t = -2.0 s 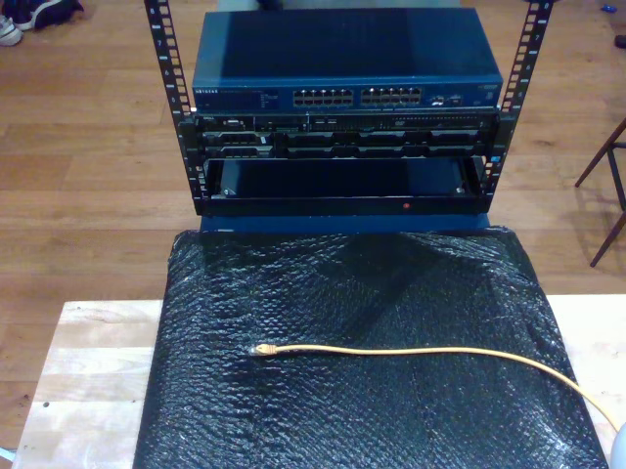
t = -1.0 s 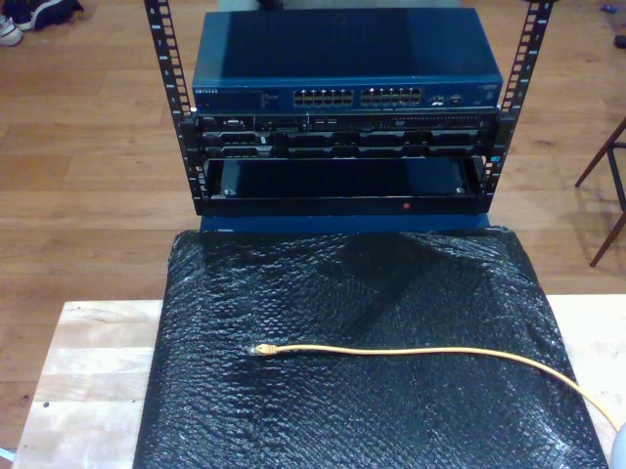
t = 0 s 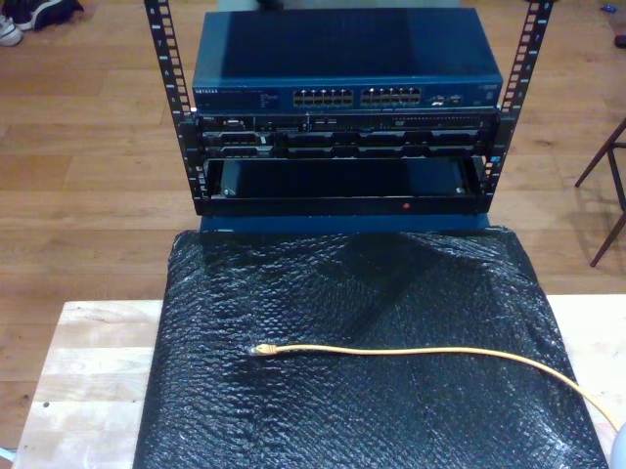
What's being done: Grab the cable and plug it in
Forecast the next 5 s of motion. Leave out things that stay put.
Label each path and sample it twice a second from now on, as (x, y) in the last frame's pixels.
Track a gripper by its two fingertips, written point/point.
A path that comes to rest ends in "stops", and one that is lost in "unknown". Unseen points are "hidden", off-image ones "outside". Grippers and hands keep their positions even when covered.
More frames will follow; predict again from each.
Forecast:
robot's left gripper: outside outside outside outside outside outside outside outside outside (83, 454)/outside (88, 452)/outside

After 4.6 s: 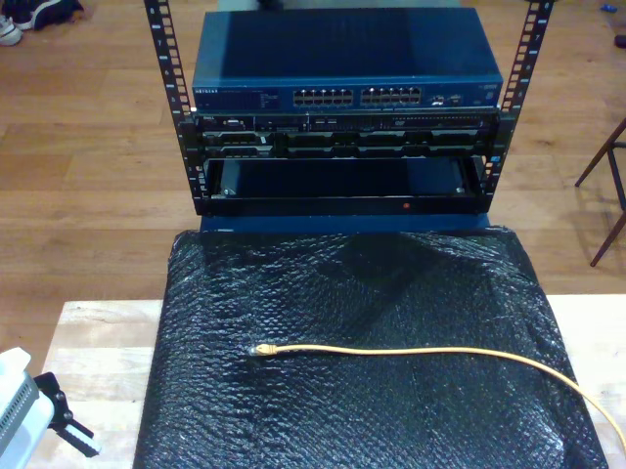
robot's right gripper: outside outside (607, 319)/(594, 257) (512, 281)/(505, 224) (440, 256)/(435, 202) (370, 265)/(365, 215) (324, 315)/(320, 262) (286, 360)/(290, 309) (296, 364)/(300, 313) (285, 370)/(287, 333) (283, 360)/(284, 337)

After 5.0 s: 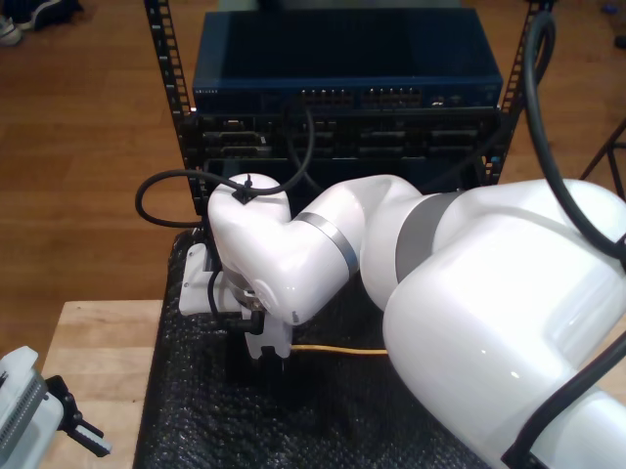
yellow ethernet cable: (450, 352) (450, 352) (451, 350) (452, 346) (457, 340) (466, 334) (473, 326) (479, 316) (481, 310) (481, 311) (480, 316)
robot's left gripper: (96, 454)/outside (96, 455)/outside (96, 455)/outside (96, 455)/outside (123, 438)/outside (214, 385)/(186, 447) (228, 302)/(209, 355) (289, 272)/(274, 325) (303, 241)/(292, 293) (308, 227)/(299, 279) (319, 204)/(309, 257)
robot's right gripper: (283, 360)/(284, 337) (284, 354)/(285, 339) (283, 349)/(284, 340) (286, 337)/(286, 330) (291, 326)/(290, 318) (307, 310)/(307, 303) (322, 282)/(322, 275) (356, 246)/(356, 239) (366, 213)/(367, 205) (368, 213)/(368, 206) (364, 222)/(365, 215)

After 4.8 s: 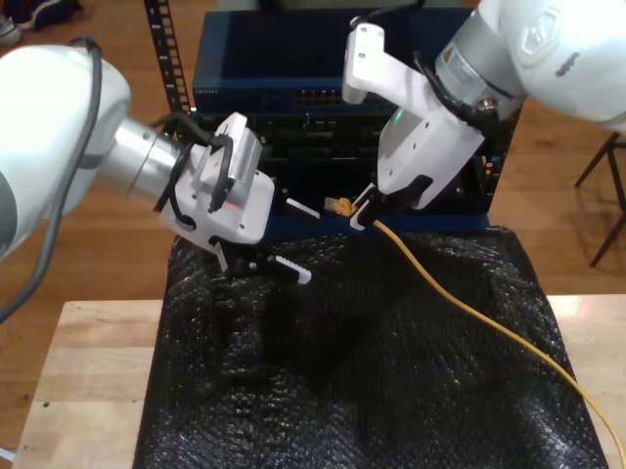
robot's left gripper: (312, 224)/(303, 276) (320, 194)/(311, 247) (328, 195)/(319, 241) (329, 202)/(322, 238) (333, 204)/(329, 228) (330, 209)/(327, 224) (331, 216)/(330, 223) (331, 219)/(330, 226) (330, 225)/(329, 231) (317, 220)/(316, 225) (319, 215)/(318, 219)
robot's right gripper: (365, 220)/(366, 213) (364, 223)/(364, 215) (362, 223)/(363, 216) (362, 223)/(362, 216) (362, 223)/(363, 216) (362, 223)/(363, 216) (362, 223)/(362, 216) (365, 229)/(368, 199) (371, 227)/(371, 171) (377, 215)/(372, 152) (394, 207)/(382, 133)

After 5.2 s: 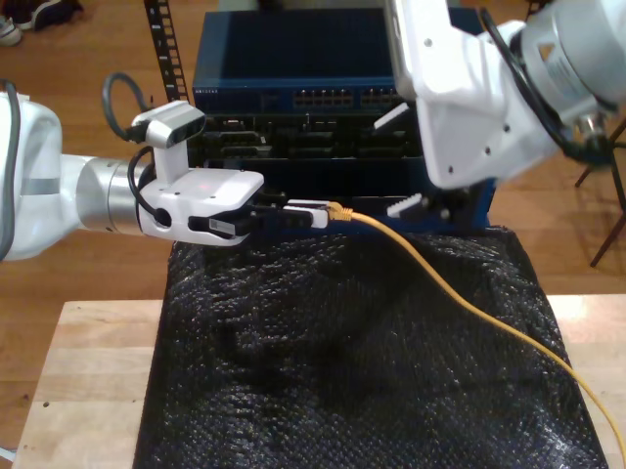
yellow ethernet cable: (481, 314) (485, 311) (481, 301) (477, 307) (475, 310) stops
robot's left gripper: (322, 221)/(320, 225) (324, 228)/(321, 230) (308, 210)/(304, 213) (305, 212)/(299, 213) (303, 212)/(297, 213) stops
robot's right gripper: (405, 207)/(394, 128) (408, 224)/(392, 141) (376, 208)/(358, 122) (360, 230)/(336, 135) (370, 230)/(356, 141) (353, 222)/(344, 154) (339, 222)/(331, 167) (332, 212)/(328, 178) (330, 211)/(326, 182) (323, 216)/(319, 187) (322, 215)/(318, 191)

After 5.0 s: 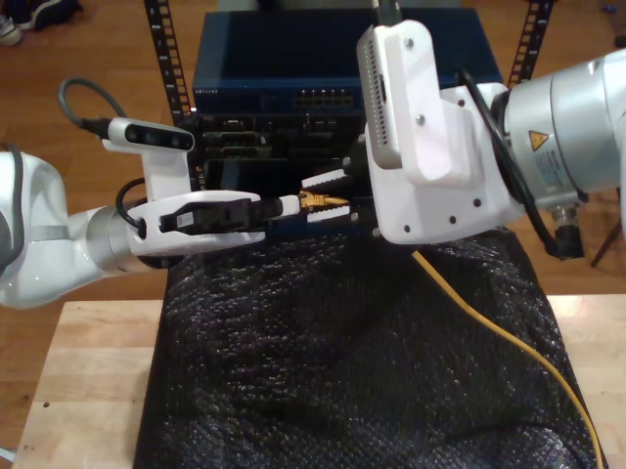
yellow ethernet cable: (472, 313) (475, 299) (476, 297) (481, 289) (522, 258) (539, 273) (549, 289) (551, 298) (549, 301) (547, 303) (546, 305)
robot's left gripper: (299, 214)/(293, 214) (298, 215)/(291, 214) (304, 218)/(277, 217) (294, 191)/(244, 192) (228, 139)/(194, 145) (133, 172)/(111, 194) (22, 264)/outside outside outside outside outside
robot's right gripper: (322, 215)/(318, 191) (318, 209)/(316, 195) (315, 209)/(314, 197) (321, 184)/(320, 172) (404, 136)/(405, 127) (450, 170)/(451, 162) (454, 209)/(455, 201) (457, 225)/(458, 217) (458, 236)/(459, 228) (460, 247)/(460, 240) (461, 257)/(462, 249)

